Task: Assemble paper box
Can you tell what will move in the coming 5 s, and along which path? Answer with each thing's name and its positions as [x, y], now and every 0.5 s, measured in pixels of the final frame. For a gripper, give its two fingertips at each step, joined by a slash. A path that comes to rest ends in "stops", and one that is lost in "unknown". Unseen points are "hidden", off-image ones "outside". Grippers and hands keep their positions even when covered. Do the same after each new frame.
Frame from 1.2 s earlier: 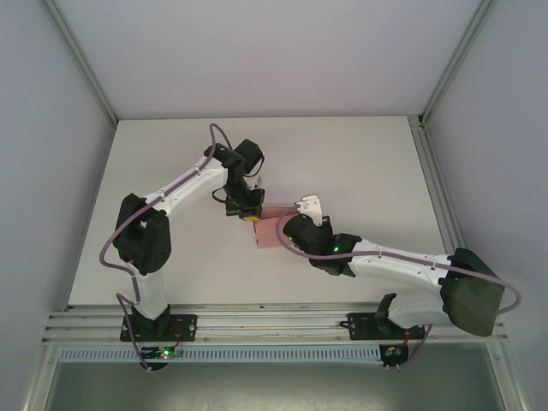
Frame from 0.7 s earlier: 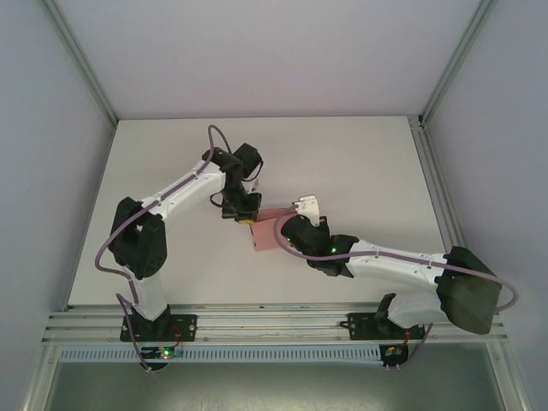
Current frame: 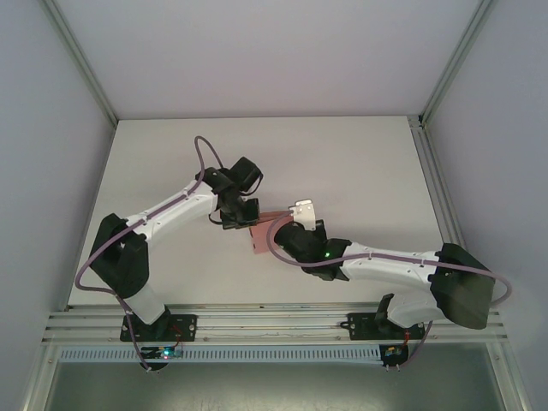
pink paper box: [275, 230] [275, 232] [275, 233] [275, 234] [274, 234] [274, 235] [276, 235] [280, 234] [285, 234] [289, 234] [291, 235]
robot's left gripper: [254, 226]/[255, 225] [255, 231]/[255, 231] [253, 232]/[261, 232] [251, 235]/[274, 235] [223, 235]/[249, 220] [240, 231]/[255, 211] [250, 229]/[255, 222] [256, 225]/[262, 220] [259, 226]/[266, 222] [263, 225]/[270, 221] [266, 226]/[272, 224]
robot's right gripper: [299, 221]/[299, 221] [301, 225]/[301, 225] [302, 227]/[303, 227] [302, 229]/[303, 229] [300, 228]/[300, 228] [299, 228]/[300, 228] [299, 228]/[300, 228] [303, 230]/[304, 230] [289, 223]/[314, 221] [307, 210]/[327, 214] [313, 225]/[321, 228]

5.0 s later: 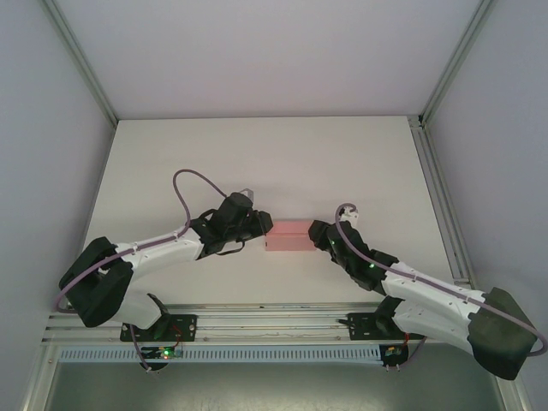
pink paper box: [291, 235] [295, 230] [302, 233] [306, 239] [305, 243] [304, 244] [302, 235] [291, 219] [282, 214] [280, 216] [279, 218]
robot's left gripper: [266, 226]/[272, 224] [271, 222]/[275, 221] [279, 223]/[283, 223] [281, 220]/[291, 221] [238, 210]/[269, 210] [177, 224]/[208, 213] [167, 229]/[197, 216] [164, 229]/[194, 216] [166, 230]/[196, 216] [161, 220]/[192, 208] [153, 206]/[184, 201]
robot's right gripper: [314, 225]/[321, 228] [319, 221]/[321, 222] [328, 227]/[329, 228] [327, 230]/[335, 232] [296, 228]/[322, 213] [301, 253]/[306, 223] [307, 239]/[308, 226] [295, 219]/[295, 208] [283, 232]/[283, 208] [330, 175]/[364, 165] [373, 199]/[405, 203]

